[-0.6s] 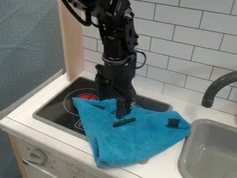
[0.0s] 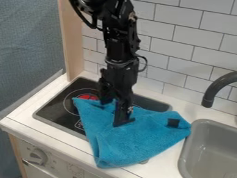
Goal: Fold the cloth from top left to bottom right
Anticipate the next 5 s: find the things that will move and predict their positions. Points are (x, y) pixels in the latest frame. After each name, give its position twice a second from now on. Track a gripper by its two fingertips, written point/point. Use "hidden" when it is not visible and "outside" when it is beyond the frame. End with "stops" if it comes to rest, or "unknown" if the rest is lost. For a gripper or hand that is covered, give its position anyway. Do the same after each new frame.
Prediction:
blue cloth: (128, 132) (128, 132) (128, 132) (128, 131) (126, 130) (125, 127) (123, 124) (122, 118) (127, 120) (130, 126) (133, 132)
black robot gripper: (118, 126)/(105, 104) (112, 118)/(100, 100) (107, 111)/(96, 96) (101, 111)/(91, 99) (96, 109)/(91, 102) (94, 105)/(92, 101) (94, 99)/(92, 95) (96, 86)/(94, 83) (112, 87)/(110, 83) (124, 112)/(121, 108) (121, 132)/(118, 129)

